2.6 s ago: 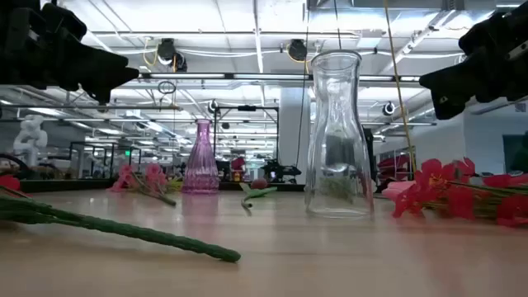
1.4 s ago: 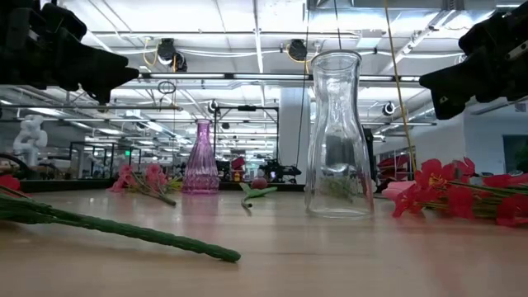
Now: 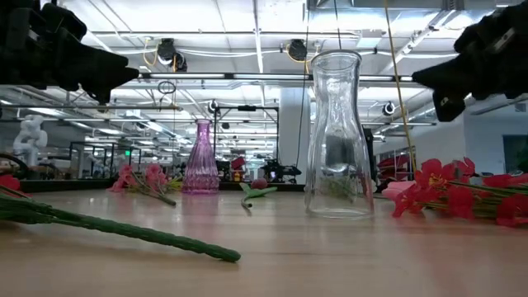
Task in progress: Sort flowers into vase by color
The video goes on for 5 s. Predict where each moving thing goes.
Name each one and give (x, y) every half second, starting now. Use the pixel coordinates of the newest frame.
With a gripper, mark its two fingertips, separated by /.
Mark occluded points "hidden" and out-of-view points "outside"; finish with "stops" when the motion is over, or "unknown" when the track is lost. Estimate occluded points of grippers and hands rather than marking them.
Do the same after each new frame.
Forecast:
dark red tulip with green stem: hidden hidden hidden hidden hidden hidden hidden hidden hidden (391, 152) (368, 90)
robot's right gripper: (411, 83)/(411, 83) (397, 90)/(397, 90) (364, 83)/(364, 83) (374, 110)/(374, 110) (413, 145)/(413, 145) (415, 167)/(420, 168) (404, 187)/(423, 189) (411, 198)/(426, 198) (414, 201)/(415, 201) (396, 158)/(396, 158) (365, 95)/(365, 95)

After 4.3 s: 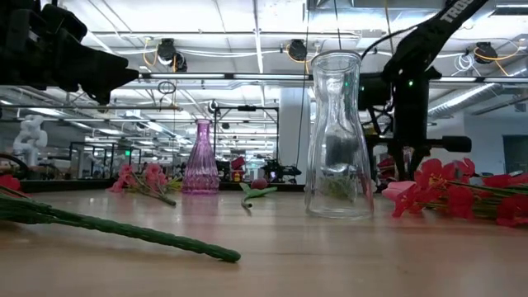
dark red tulip with green stem: (400, 181) (377, 107) (356, 64) (371, 43) (376, 31) (380, 18) (367, 45) (354, 71) (349, 88) (358, 91) (367, 94)
clear glass vase: (338, 139) (338, 139) (338, 139) (338, 139) (338, 139) (338, 139) (338, 139) (338, 139) (345, 139) (361, 139) (377, 139)
robot's right gripper: (407, 185)/(407, 185) (375, 109)/(376, 110) (346, 59)/(346, 59) (351, 24)/(351, 24) outside outside outside outside outside (328, 6)/(327, 7) (328, 5)/(327, 7)

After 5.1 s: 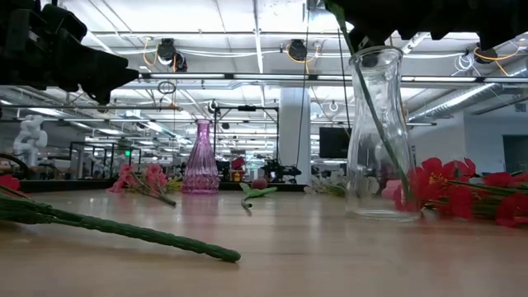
dark red tulip with green stem: (369, 94) (363, 86) (356, 74) stops
robot's left gripper: (137, 74)/(125, 64) (137, 74)/(125, 64) (137, 74)/(125, 64) (137, 74)/(125, 64) (137, 74)/(125, 64) (135, 61)/(123, 42) (140, 83)/(139, 66) (154, 115)/(164, 102) (128, 147)/(151, 138) (133, 184)/(158, 177) (140, 188)/(164, 181)
robot's right gripper: (329, 3)/(326, 9) (351, 14)/(342, 28) (394, 11)/(384, 26) (442, 109)/(442, 109) (462, 149)/(462, 149) (454, 149)/(454, 149) (442, 154)/(442, 154) (425, 151)/(425, 151) stops

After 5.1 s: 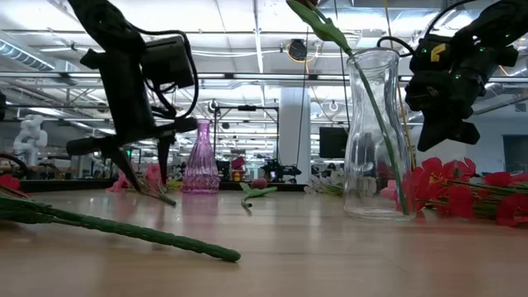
pink flower bunch: (146, 183) (143, 183) (134, 183) (126, 183) (126, 183) (127, 183) (130, 178) (139, 147) (155, 84) (178, 45) (184, 23)
robot's left gripper: (140, 191)/(164, 185) (114, 205)/(140, 203) (83, 196)/(110, 198) (80, 182)/(105, 187) (87, 178)/(109, 183) (84, 195)/(106, 199) (96, 198)/(97, 198) (127, 143)/(127, 143) (136, 99)/(136, 99) (168, 64)/(169, 64) (186, 27)/(186, 27)
robot's right gripper: (420, 150)/(420, 150) (418, 150)/(418, 150) (418, 150)/(418, 150) (418, 150)/(418, 150) (418, 150)/(418, 150) (418, 149)/(418, 149) (416, 149)/(416, 149) (416, 149)/(416, 149) (415, 148)/(415, 148) (399, 141)/(399, 141) (400, 143)/(400, 143)

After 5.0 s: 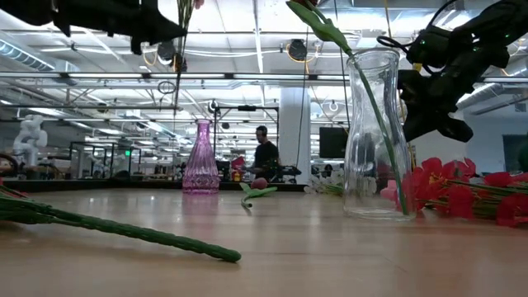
pink flower bunch: (183, 25) (197, 21) (206, 34) (200, 47) (213, 55) (216, 57) (219, 60) stops
robot's left gripper: (186, 31)/(186, 30) (205, 21)/(205, 21) (210, 40)/(210, 40) (202, 62)/(202, 62) (214, 84)/(214, 84) (216, 92)/(216, 90) (215, 94)/(216, 90) (210, 82)/(212, 75) (192, 75)/(193, 68) (173, 81)/(176, 74) (140, 118)/(147, 110)
robot's right gripper: (400, 143)/(400, 143) (400, 143)/(400, 143) (400, 143)/(400, 143) (400, 143)/(400, 143) (400, 143)/(400, 143) (400, 143)/(400, 143) (400, 143)/(400, 143) (400, 143)/(400, 143) (401, 144)/(401, 144) (401, 144)/(401, 144) (384, 132)/(384, 132)

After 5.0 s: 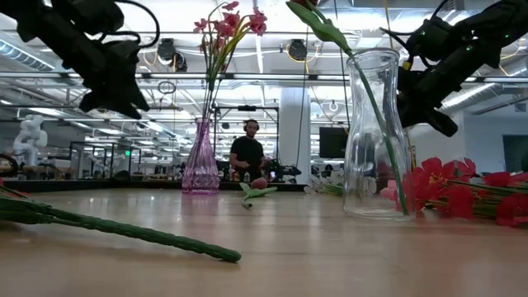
red flower bunch: (467, 193) (467, 193) (467, 193) (467, 193) (467, 193) (467, 193) (469, 191) (470, 190) (469, 188) (465, 167) (465, 137)
robot's left gripper: (140, 118)/(147, 110) (132, 124)/(139, 116) (132, 123)/(139, 116) (132, 124)/(139, 116) (132, 123)/(139, 116) (132, 123)/(139, 115) (132, 123)/(139, 115) (132, 123)/(139, 115) (132, 123)/(139, 115) (131, 124)/(138, 116) (125, 128)/(133, 120)
robot's right gripper: (384, 132)/(384, 132) (381, 117)/(381, 117) (400, 139)/(400, 139) (424, 146)/(424, 146) (479, 133)/(487, 136) outside outside outside outside outside outside

